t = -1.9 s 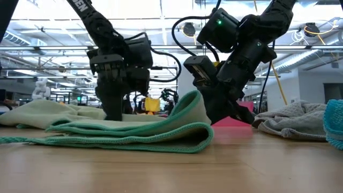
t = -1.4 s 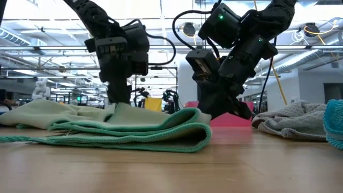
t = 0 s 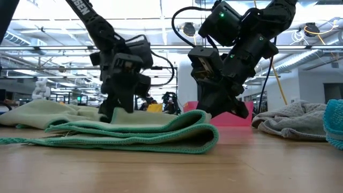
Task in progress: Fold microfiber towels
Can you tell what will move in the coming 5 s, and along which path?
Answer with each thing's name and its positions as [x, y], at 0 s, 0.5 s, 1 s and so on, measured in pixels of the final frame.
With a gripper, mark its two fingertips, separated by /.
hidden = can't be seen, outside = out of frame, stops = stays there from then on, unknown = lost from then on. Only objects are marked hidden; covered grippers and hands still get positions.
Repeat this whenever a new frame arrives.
light green microfiber towel: [138, 130] [136, 127] [141, 118] [149, 103] [154, 103] [153, 105] [134, 110] [132, 106] [131, 110] [131, 113] [127, 123]
robot's left gripper: [121, 130]/[128, 113] [122, 130]/[123, 125] [127, 95]/[127, 95] [117, 70]/[117, 70] [113, 72]/[113, 72] [98, 96]/[98, 96] [70, 107]/[70, 107] [47, 116]/[35, 116] [69, 66]/[61, 52] [100, 109]/[91, 99] [103, 65]/[96, 49]
robot's right gripper: [196, 122]/[197, 123] [196, 122]/[196, 123] [193, 99]/[193, 99] [195, 76]/[195, 77] [202, 75]/[202, 75] [188, 66]/[188, 66] [180, 76]/[180, 77] [169, 60]/[169, 67] [173, 29]/[170, 63] [160, 7]/[159, 17] [126, 82]/[126, 82]

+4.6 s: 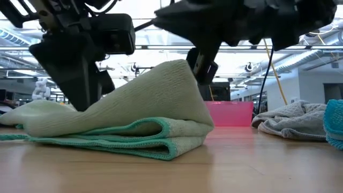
light green microfiber towel: [131, 114] [126, 125] [128, 121] [128, 121] [113, 128] [122, 127] [122, 128] [120, 126] [116, 124] [108, 117] [125, 101]
robot's left gripper: [92, 119]/[82, 110] [104, 63]/[98, 48] [111, 82]/[112, 72] [119, 84]/[121, 69] [122, 83]/[124, 69] [113, 91]/[115, 62] [110, 103]/[111, 80] [113, 109]/[111, 86] [99, 140]/[83, 121] [74, 130]/[73, 128] [100, 72]/[99, 71]
robot's right gripper: [154, 19]/[154, 22] [120, 98]/[120, 98] [130, 51]/[130, 51] [138, 67]/[138, 67] [157, 142]/[157, 142] [147, 69]/[147, 69] [176, 106]/[176, 106] [158, 101]/[158, 101] [189, 70]/[189, 70] [181, 67]/[181, 67] [168, 31]/[171, 44]

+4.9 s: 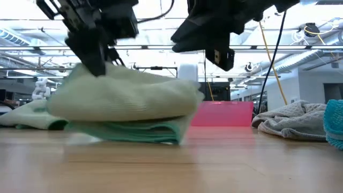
light green microfiber towel: [124, 105] [125, 88] [126, 71] [125, 56] [130, 53] [157, 50] [191, 51] [209, 64] [213, 78] [211, 95] [210, 110]
robot's left gripper: [101, 80]/[100, 79] [102, 54]/[101, 52] [108, 39]/[106, 38] [114, 29]/[112, 28] [106, 36]/[105, 35] [132, 33]/[130, 21] [154, 22]/[158, 10] [169, 38]/[174, 29] [162, 48]/[167, 40] stops
robot's right gripper: [172, 40]/[174, 48] outside/[156, 27] [138, 24]/[139, 51] [134, 39]/[134, 60] [139, 42]/[139, 44] [166, 37]/[166, 38] [200, 43]/[200, 44] [217, 57]/[217, 57] [219, 71]/[219, 72] [218, 92]/[218, 92] [214, 107]/[214, 107]

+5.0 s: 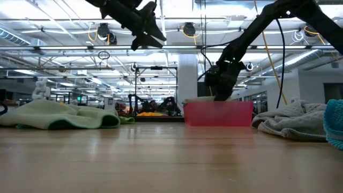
light green microfiber towel: [210, 110] [209, 102] [208, 94] [219, 95] [215, 106] [216, 110] [215, 108] [215, 107] [212, 77] [202, 55] [197, 51]
robot's left gripper: [162, 47]/[166, 41] [164, 45]/[167, 38] [164, 45]/[167, 38] [165, 43]/[167, 35] [165, 43]/[167, 35] [164, 43]/[167, 36] [164, 43]/[167, 36] [164, 43]/[167, 36] [168, 37]/[171, 31] [192, 33]/[195, 19] [192, 44]/[193, 39]
robot's right gripper: [214, 107]/[214, 107] [217, 94]/[217, 95] [216, 89]/[216, 89] [229, 89]/[228, 89] [222, 102]/[222, 102] [222, 112]/[222, 115] [214, 101]/[214, 103] [214, 102]/[214, 102] [215, 66]/[215, 66] [206, 44]/[206, 45] [202, 39]/[202, 40]

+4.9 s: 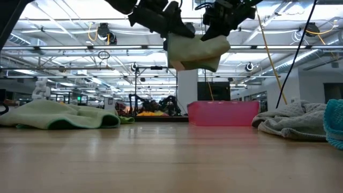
light green microfiber towel: [197, 52] [200, 47] [200, 45] [195, 48] [191, 44] [189, 35] [187, 28] [187, 29] [191, 22] [194, 12] [193, 4]
robot's left gripper: [192, 44]/[194, 37] [193, 42]/[194, 38] [192, 41]/[193, 37] [186, 42]/[186, 41] [185, 40]/[185, 39] [182, 27]/[182, 26] [179, 19]/[179, 18] [180, 19]/[180, 18] [185, 8]/[185, 7] outside outside
robot's right gripper: [202, 41]/[202, 41] [203, 34]/[203, 35] [204, 33]/[204, 33] [204, 36]/[204, 42] [212, 33]/[215, 43] [219, 21]/[222, 33] [210, 7]/[214, 22] [205, 2]/[210, 20] [205, 14]/[208, 34] [215, 0]/[208, 23] [209, 3]/[203, 27]

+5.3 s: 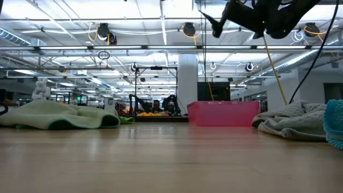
light green microfiber towel: hidden hidden hidden [177, 2] [178, 8] [180, 17] [190, 39] [200, 62] [207, 81] [212, 94] [213, 98]
robot's left gripper: outside outside outside outside [173, 2]/[173, 1] [173, 6]/[173, 4] [169, 27]/[172, 18] [151, 46]/[157, 37] [150, 48]/[156, 39] [155, 44]/[161, 36] [157, 42]/[163, 33]
robot's right gripper: outside/[199, 8] outside/[195, 4] outside outside outside/[190, 7] [191, 14]/[191, 15] [197, 29]/[197, 30] [208, 46]/[208, 47] [216, 73]/[217, 74] [208, 83]/[208, 84] [212, 91]/[213, 91]

